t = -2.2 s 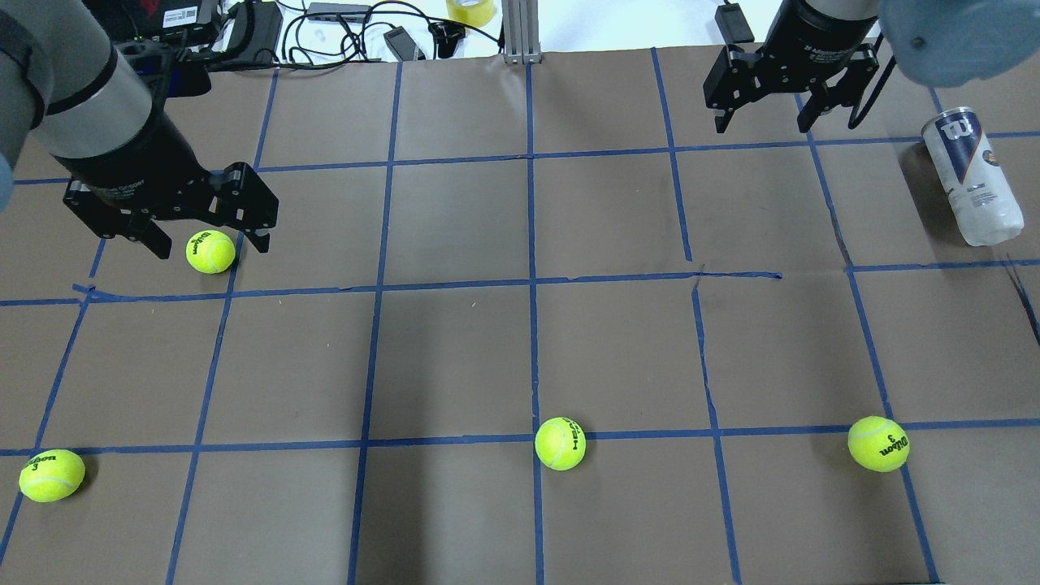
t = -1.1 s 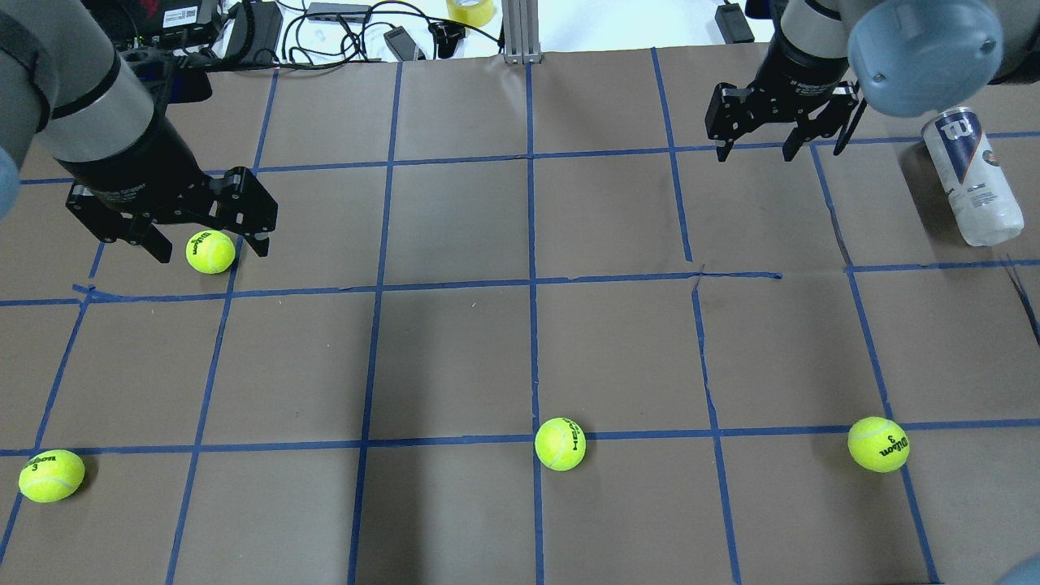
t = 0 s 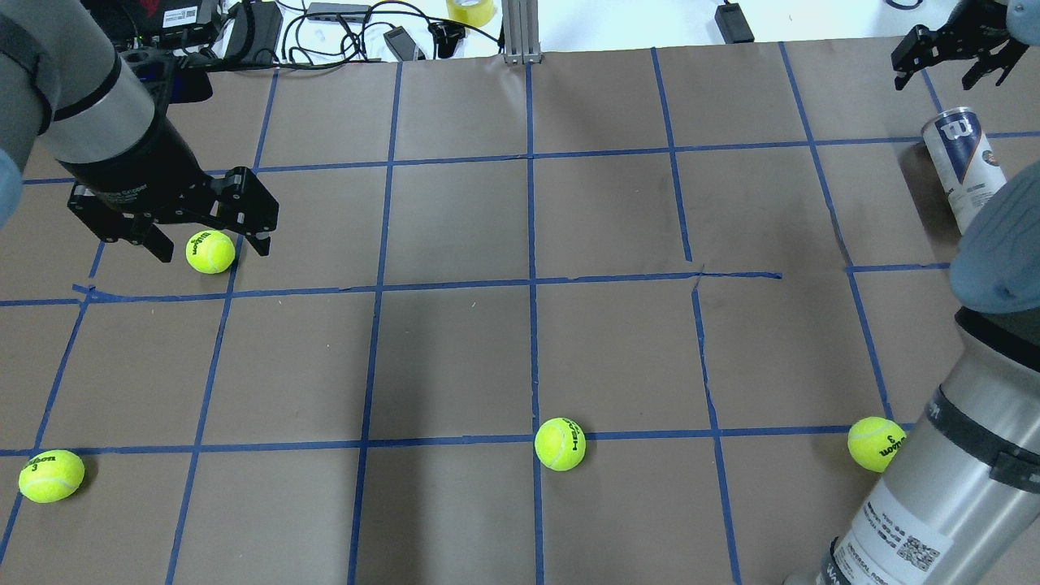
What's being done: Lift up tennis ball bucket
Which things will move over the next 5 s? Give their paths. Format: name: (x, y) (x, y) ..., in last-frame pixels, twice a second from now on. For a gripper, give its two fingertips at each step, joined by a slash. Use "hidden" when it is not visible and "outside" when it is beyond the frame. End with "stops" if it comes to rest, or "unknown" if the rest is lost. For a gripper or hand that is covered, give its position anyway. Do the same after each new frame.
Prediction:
white and blue tennis ball can: (972, 175) (972, 175) (972, 175) (972, 175) (972, 174) (978, 165) (904, 151) (830, 137) (715, 140) (614, 188) (573, 233)
robot's left gripper: (174, 255)/(263, 248) (173, 254)/(263, 247) (175, 255)/(264, 248) (176, 257)/(265, 250) (175, 256)/(264, 248) (168, 249)/(258, 242) (166, 248)/(257, 241) (156, 237)/(245, 235) (125, 225)/(215, 223) (113, 225)/(204, 221) (114, 230)/(205, 226)
robot's right gripper: (902, 85)/(964, 85) (934, 112)/(993, 109) (928, 132)/(985, 129) (926, 136)/(976, 131) (924, 132)/(966, 127) (921, 129)/(959, 119) (857, 138)/(888, 117) (750, 140)/(766, 106) (638, 160)/(644, 119) (544, 215)/(544, 174) (503, 254)/(507, 213)

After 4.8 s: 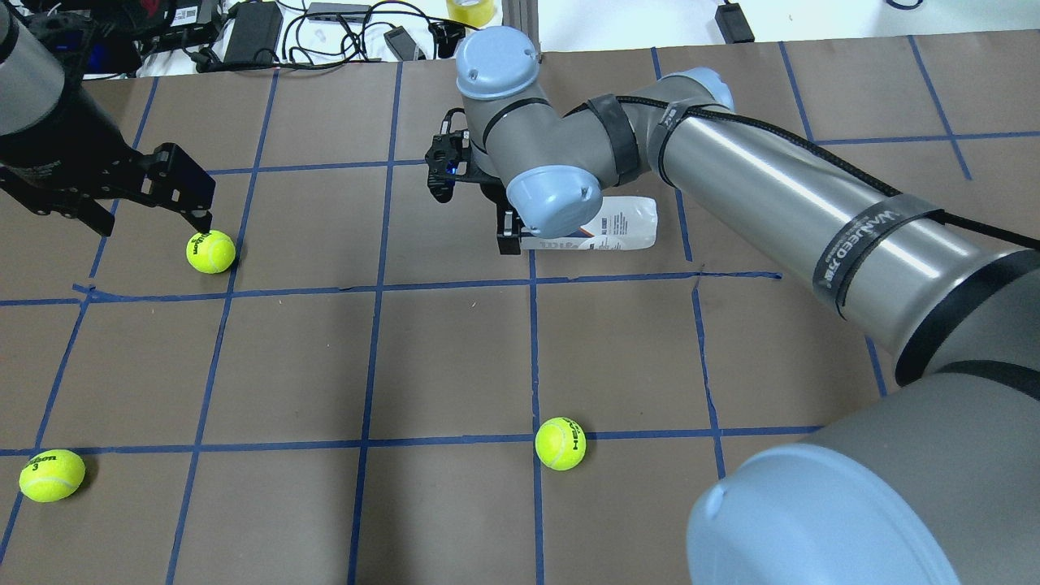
white and blue tennis ball can: (582, 224) (562, 243) (553, 252) (544, 295) (544, 303) (544, 288) stops
robot's left gripper: (113, 228)/(204, 225) (115, 230)/(206, 226) (115, 230)/(206, 225) (113, 228)/(204, 223) (124, 233)/(213, 227) (209, 226)/(281, 206) (310, 220)/(363, 191) (388, 227)/(426, 190) (432, 251)/(469, 219) (473, 274)/(511, 247) (483, 290)/(518, 262)
robot's right gripper: (514, 246)/(516, 204) (491, 260)/(497, 219) (482, 267)/(488, 221) (476, 244)/(485, 191) (510, 196)/(533, 142) (590, 156)/(639, 104) (687, 134)/(767, 95) (743, 149)/(841, 124) (737, 148)/(835, 138) (769, 147)/(870, 140) (773, 155)/(876, 148)

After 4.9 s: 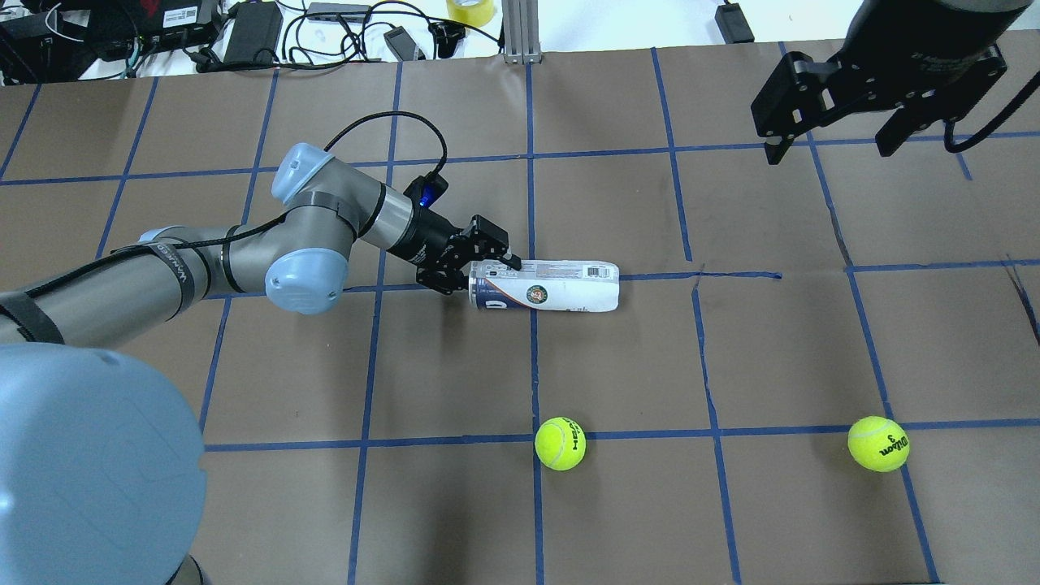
white and blue tennis ball can: (544, 286) (541, 267) (507, 177) (437, 154) (378, 170) (380, 162) (403, 171) (417, 172) (421, 164) stops
robot's left gripper: (483, 290)/(518, 264) (501, 247)/(510, 235) (489, 128)/(490, 125) (431, 97)/(433, 95) (377, 139)/(379, 139) (400, 123)/(402, 123) (425, 141)/(427, 142) (429, 146)/(431, 147) (429, 151)/(440, 153) (398, 141)/(450, 146) (320, 108)/(396, 109)

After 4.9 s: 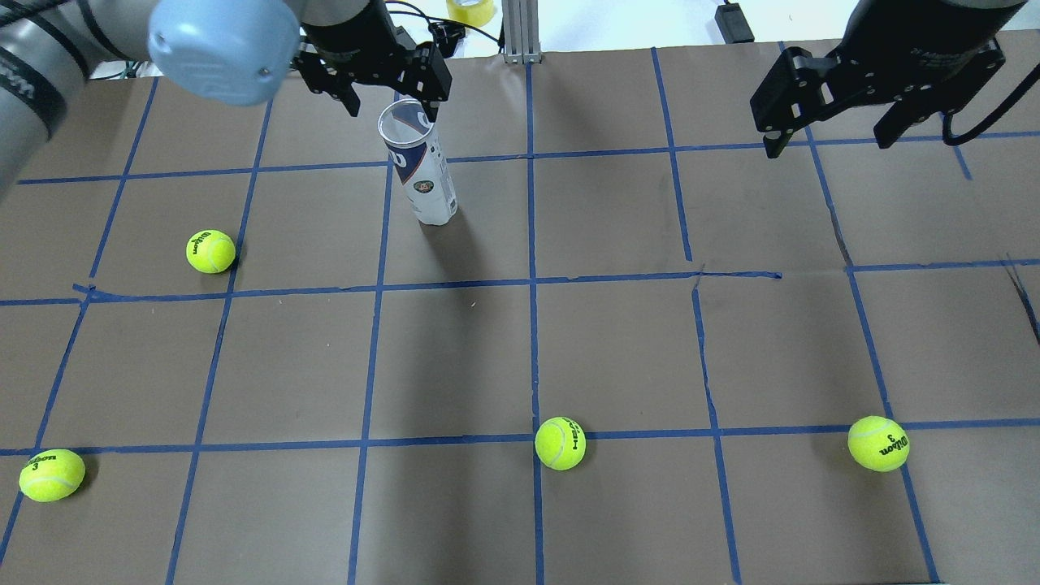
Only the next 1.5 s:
robot's left gripper: (337, 108)/(411, 111) (186, 122)/(266, 111) (157, 154)/(241, 140) (191, 184)/(276, 177)

